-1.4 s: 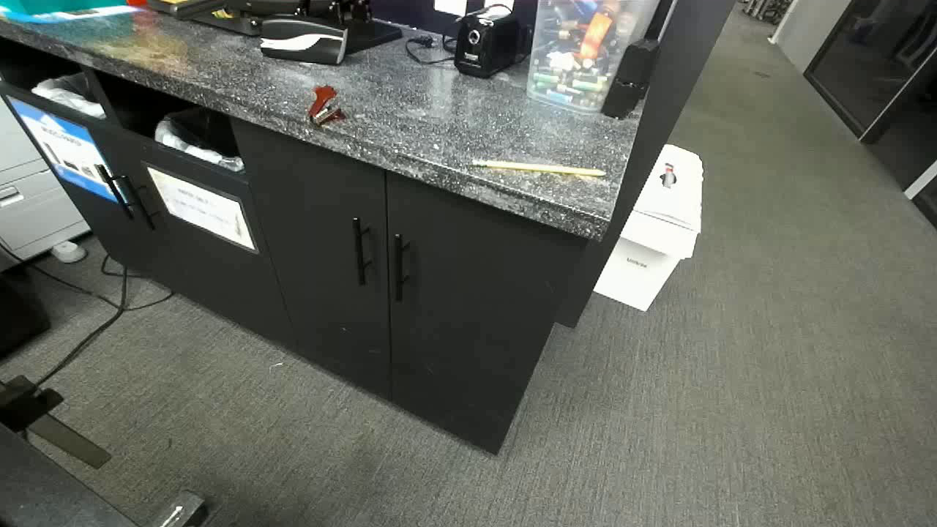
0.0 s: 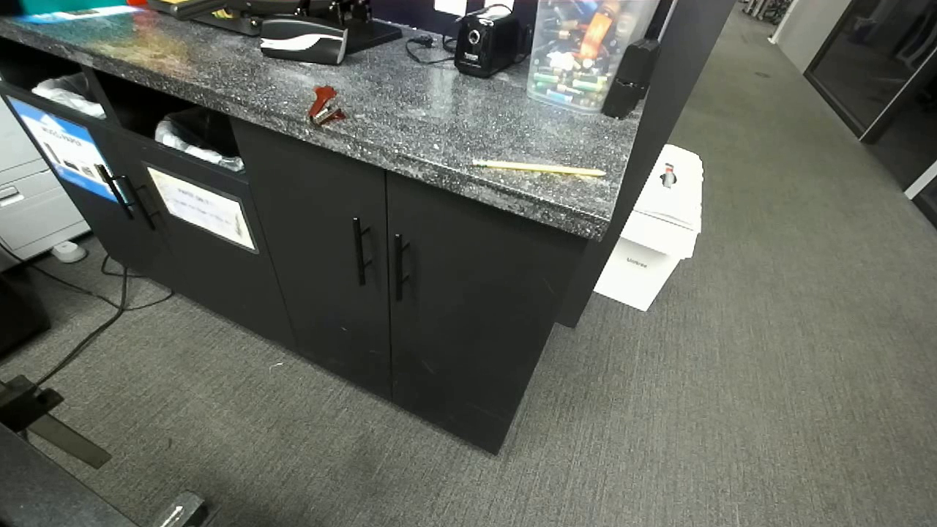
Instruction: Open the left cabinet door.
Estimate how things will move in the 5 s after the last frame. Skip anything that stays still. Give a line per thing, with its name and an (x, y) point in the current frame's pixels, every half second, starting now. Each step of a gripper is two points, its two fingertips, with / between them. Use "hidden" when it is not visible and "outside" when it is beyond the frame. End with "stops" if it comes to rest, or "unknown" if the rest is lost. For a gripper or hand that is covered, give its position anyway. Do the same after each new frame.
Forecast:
black cabinet door with bar handle: (322, 259) (322, 259) (322, 259) (322, 259) (322, 259) (322, 259) (322, 259) (315, 266) (292, 279) (285, 283) (281, 285)
gripper: outside (265, 211)/(205, 188) (305, 267)/(257, 244) (341, 260)/(300, 240) (371, 266)/(333, 252) (371, 258)/(351, 252) (367, 250)/(362, 250) (346, 266)/(341, 265) (287, 292)/(282, 289) (277, 295)/(272, 292) (222, 275)/(193, 260)

